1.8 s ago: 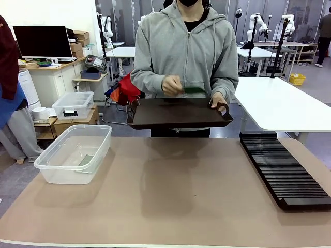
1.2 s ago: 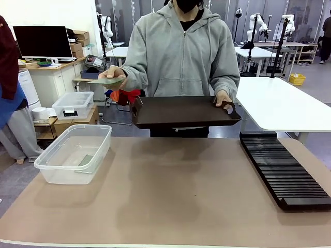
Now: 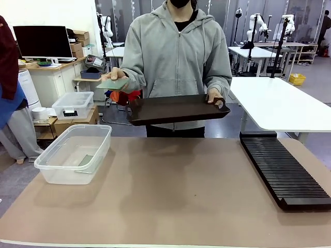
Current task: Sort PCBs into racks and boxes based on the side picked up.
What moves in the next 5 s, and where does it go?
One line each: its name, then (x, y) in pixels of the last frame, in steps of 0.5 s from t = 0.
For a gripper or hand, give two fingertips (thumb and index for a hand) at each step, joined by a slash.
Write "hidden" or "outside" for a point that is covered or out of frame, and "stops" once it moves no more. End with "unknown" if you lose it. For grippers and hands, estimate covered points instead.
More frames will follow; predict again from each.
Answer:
green circuit board: (113, 84) (125, 85) (129, 87) (130, 88) stops
dark brown tray: (177, 110) (178, 109) (178, 110) (179, 111) (180, 111) (180, 112) (181, 113) (181, 113) stops
hand on the left: (114, 79)/(102, 81) (125, 81)/(112, 83) (127, 82)/(114, 85) (128, 83)/(115, 87) stops
hand on the right: (209, 102)/(217, 105) (212, 104)/(218, 107) (213, 105)/(219, 108) (213, 106)/(219, 109) (213, 106)/(219, 109) (214, 107)/(220, 110) (214, 108)/(221, 111) (215, 109)/(221, 112) stops
robot's left gripper: outside outside (32, 6)/(20, 14) (57, 35)/(46, 53) (66, 44)/(54, 65) (69, 42)/(58, 64) (89, 50)/(82, 75) (95, 57)/(91, 82) (102, 62)/(99, 85) (110, 66)/(108, 89) (113, 70)/(111, 93)

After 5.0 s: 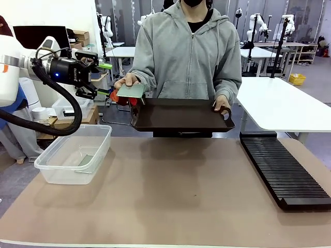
hand on the left: (129, 85)/(115, 88) (129, 85)/(115, 87) (128, 85)/(115, 88) (129, 84)/(115, 87) (130, 81)/(117, 81) (130, 80)/(118, 79) (131, 86)/(119, 88) (132, 94)/(121, 103) (133, 102)/(124, 118) (135, 105)/(129, 113) (139, 106)/(135, 111)
robot's left gripper: (113, 70)/(111, 93) (123, 76)/(121, 99) (131, 85)/(130, 94) (131, 88)/(131, 89) stops

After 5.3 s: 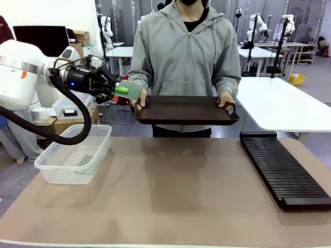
green circuit board: (128, 89) (108, 91) (95, 107) (85, 125) (82, 132) (80, 138) (81, 143) (80, 148) (81, 152) (82, 154) (82, 159)
robot's left gripper: (128, 92)/(128, 92) (108, 95)/(107, 95) (88, 107)/(88, 108) (84, 130)/(83, 130) (78, 142)/(78, 142) (79, 142)/(78, 142) (81, 147)/(81, 148) (79, 153)/(79, 153) (82, 155)/(79, 156) (84, 150)/(74, 155) (81, 141)/(67, 146)

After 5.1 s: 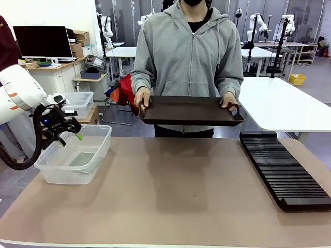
robot's left gripper: (81, 140)/(65, 145) (81, 140)/(64, 145) (81, 140)/(64, 145) (79, 134)/(62, 139) (55, 97)/(43, 99) (39, 48)/(33, 47) (32, 29)/(27, 29) (33, 27)/(28, 27) outside outside outside

